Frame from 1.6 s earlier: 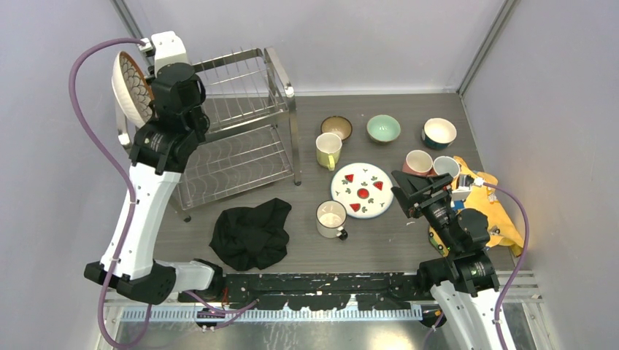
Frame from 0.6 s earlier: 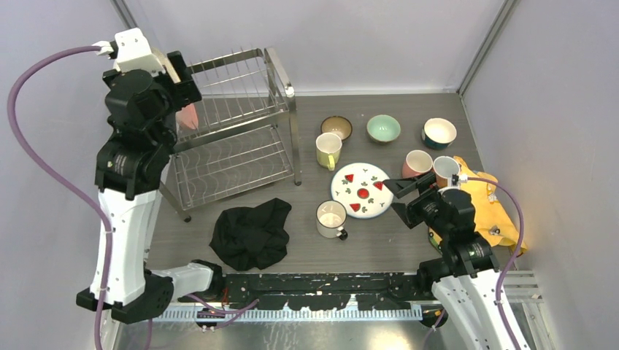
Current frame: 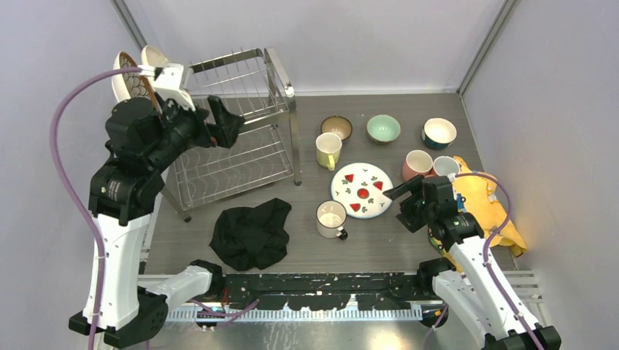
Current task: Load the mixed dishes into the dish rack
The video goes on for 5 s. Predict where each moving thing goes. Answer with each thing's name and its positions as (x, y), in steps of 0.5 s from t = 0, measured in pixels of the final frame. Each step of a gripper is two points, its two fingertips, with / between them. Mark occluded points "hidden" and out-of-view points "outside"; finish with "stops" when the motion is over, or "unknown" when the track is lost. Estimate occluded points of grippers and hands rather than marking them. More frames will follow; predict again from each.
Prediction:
white plate with watermelon pattern: (362, 189) (362, 189) (362, 189) (362, 187) (368, 185) (370, 188) (370, 187) (371, 185) (377, 178) (382, 167) (384, 164)
left gripper: (212, 97)/(245, 120) (227, 124)/(252, 137) (242, 150)/(260, 154) (254, 148)/(273, 155) (292, 159)/(308, 178) (347, 190)/(349, 216) (368, 194)/(370, 222) (375, 183)/(382, 209) (368, 150)/(378, 175) (361, 131)/(362, 157) (361, 139)/(364, 157)
right gripper: (383, 193)/(397, 217) (383, 195)/(392, 212) (382, 196)/(388, 208) (383, 197)/(387, 203) (388, 198)/(391, 203) (389, 201)/(392, 205) (392, 200)/(394, 204) (393, 197)/(396, 202) (398, 191)/(400, 196) (405, 185)/(407, 190) (409, 184)/(411, 189)

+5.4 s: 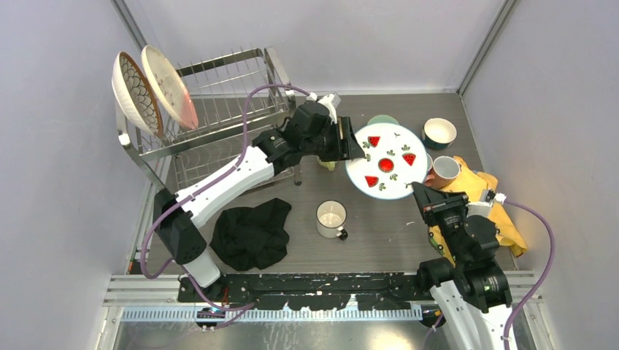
white plate with watermelon pattern: (386, 161) (379, 159) (368, 151) (354, 109) (326, 60) (276, 34) (218, 28) (203, 34) (206, 43) (213, 54) (215, 63)
left gripper: (360, 147)/(366, 157) (353, 149)/(356, 155) (341, 145)/(343, 149) (326, 109)/(327, 112) (298, 68)/(300, 70) (254, 48)/(259, 47) (212, 46)/(219, 44) (201, 43)/(208, 41) (204, 46)/(210, 44) (210, 54)/(217, 52) (211, 60)/(219, 58)
right gripper: (412, 183)/(414, 188) (410, 178)/(410, 188) (409, 170)/(408, 189) (409, 170)/(408, 189) (409, 170)/(408, 189) (409, 170)/(408, 189) (407, 170)/(406, 190) stops

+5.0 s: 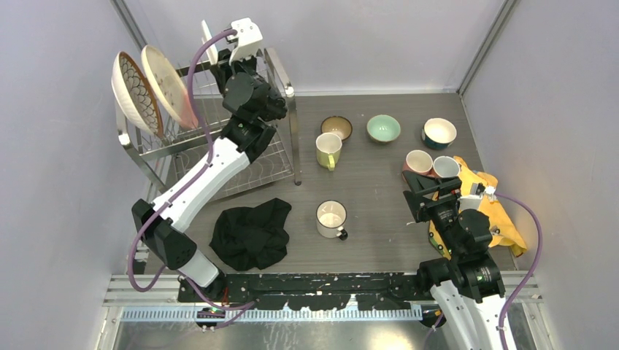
white plate with watermelon pattern: (215, 62) (215, 73) stops
white mug with black handle: (332, 219) (332, 219) (332, 219) (332, 219) (332, 219) (332, 219) (332, 219) (327, 223) (324, 225) stops
left gripper: (212, 60)/(219, 58) (193, 60)/(230, 53) (174, 71)/(237, 65) (222, 124)/(260, 136) (259, 172)/(282, 190) (258, 193)/(276, 215) (260, 197)/(266, 225) (276, 187)/(286, 217) (296, 186)/(306, 215) (306, 195)/(312, 219) (306, 215)/(312, 222)
right gripper: (402, 171)/(403, 191) (397, 172)/(400, 193) (387, 176)/(395, 197) (372, 187)/(385, 204) (358, 198)/(369, 208) (341, 205)/(349, 209) (335, 205)/(342, 208) (325, 207)/(337, 210) (330, 201)/(344, 209) (338, 201)/(352, 212) (336, 204)/(350, 214)

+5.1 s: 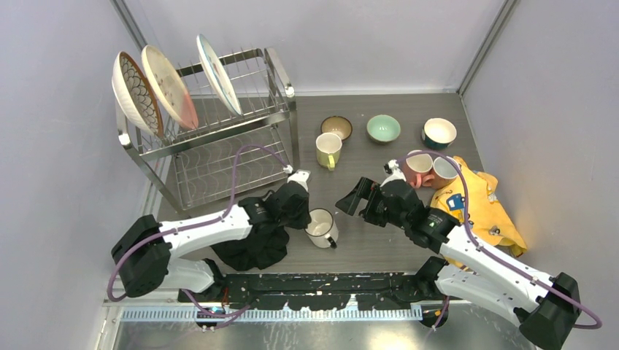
white mug with black handle: (322, 228) (313, 218) (316, 200) (314, 185) (315, 182) (315, 179) (315, 174) (317, 174) (317, 179) (295, 185) (275, 189)
left gripper: (306, 219)/(311, 222) (295, 211)/(301, 213) (297, 195)/(301, 194) (293, 180)/(299, 180) (291, 180)/(298, 183) (290, 181)/(298, 186) (283, 184)/(296, 194) (263, 178)/(285, 193) (235, 161)/(260, 181) (219, 164)/(244, 185) (205, 167)/(229, 188)
right gripper: (336, 205)/(350, 215) (335, 216)/(352, 226) (323, 211)/(328, 223) (317, 200)/(315, 209) (317, 198)/(315, 206) (316, 196)/(315, 204) (315, 190)/(313, 198) (314, 191)/(312, 198) (314, 196)/(315, 203) (295, 196)/(298, 202) (275, 195)/(281, 200)

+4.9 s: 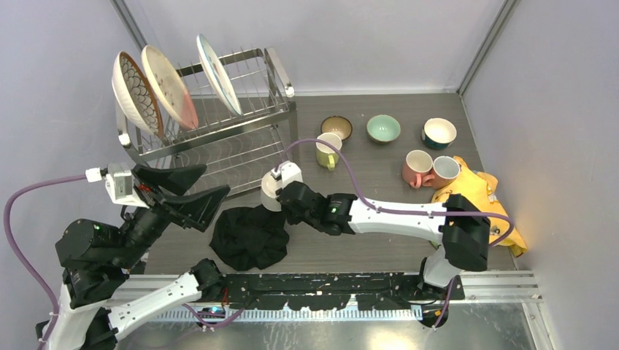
white mug with black handle: (277, 190) (262, 178) (254, 178) (247, 172) (251, 154) (256, 135) (253, 130) stops
left gripper: (206, 167)/(230, 188) (201, 167)/(223, 188) (196, 167)/(219, 188) (196, 167)/(217, 188) (196, 167)/(217, 188) (196, 167)/(217, 189) (197, 167)/(217, 189) (200, 168)/(220, 190) (204, 169)/(225, 190) stops
right gripper: (278, 196)/(283, 202) (260, 185)/(268, 185) (250, 184)/(258, 182) (245, 180)/(254, 177) (249, 162)/(258, 159) (255, 143)/(263, 140) (256, 138)/(264, 135) (255, 138)/(263, 135) (254, 138)/(262, 135) (253, 139)/(265, 135) (250, 141)/(267, 135)

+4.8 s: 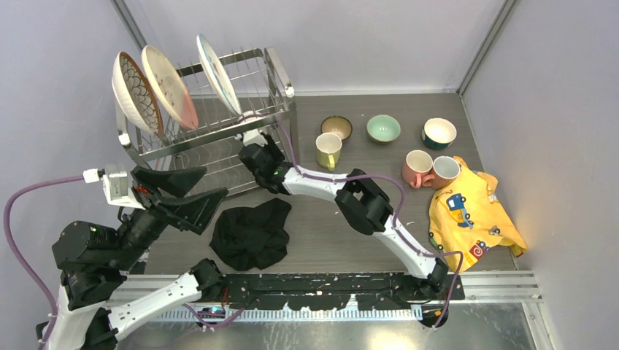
yellow-green mug: (329, 150) (329, 150) (329, 150) (329, 150) (329, 150) (329, 150) (332, 155) (330, 174) (321, 204) (318, 214) (316, 211)
left gripper: (207, 168)/(228, 189) (197, 165)/(221, 187) (194, 163)/(222, 188) (209, 168)/(239, 192) (230, 180)/(259, 204) (235, 185)/(255, 211) (236, 186)/(250, 220) (243, 188)/(252, 223) (263, 190)/(264, 221) (277, 190)/(279, 224) (289, 186)/(296, 215)
right gripper: (251, 139)/(268, 134) (247, 145)/(266, 137) (263, 197)/(292, 179) (311, 175)/(331, 172) (340, 153)/(348, 142) (332, 148)/(341, 147) (337, 153)/(344, 153) (336, 170)/(342, 171) (325, 199)/(331, 201) (319, 207)/(325, 209) (322, 206)/(332, 208)

